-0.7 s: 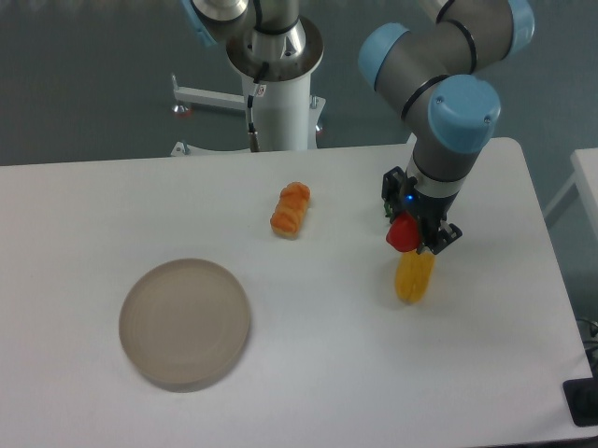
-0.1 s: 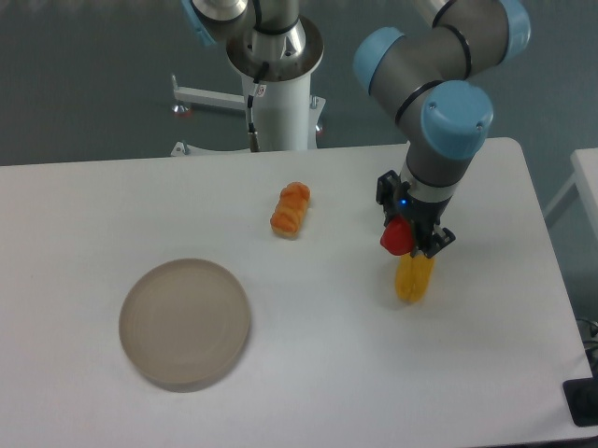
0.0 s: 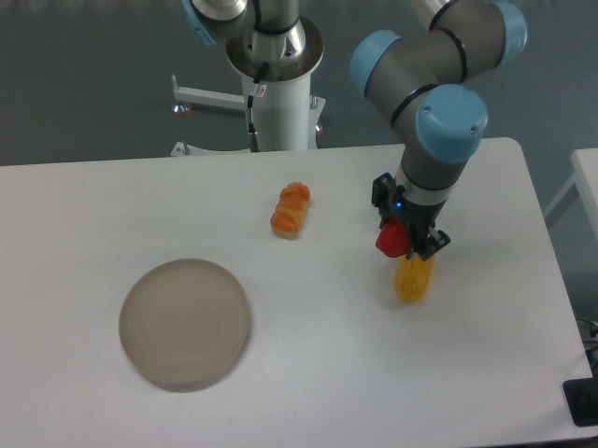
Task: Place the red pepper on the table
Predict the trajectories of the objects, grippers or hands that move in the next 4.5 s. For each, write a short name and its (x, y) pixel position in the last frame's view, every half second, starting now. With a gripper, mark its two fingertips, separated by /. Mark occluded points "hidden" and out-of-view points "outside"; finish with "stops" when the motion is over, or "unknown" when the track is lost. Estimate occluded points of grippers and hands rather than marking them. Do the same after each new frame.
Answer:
red bell pepper: (396, 238) (341, 261) (308, 275) (294, 281) stops
gripper: (404, 245)/(396, 236) (344, 274)/(336, 266) (304, 279)/(297, 271) (302, 290)/(288, 273) (323, 304)/(292, 268) (384, 287)/(346, 252) (406, 266)/(370, 228) (430, 245)/(399, 205) stops

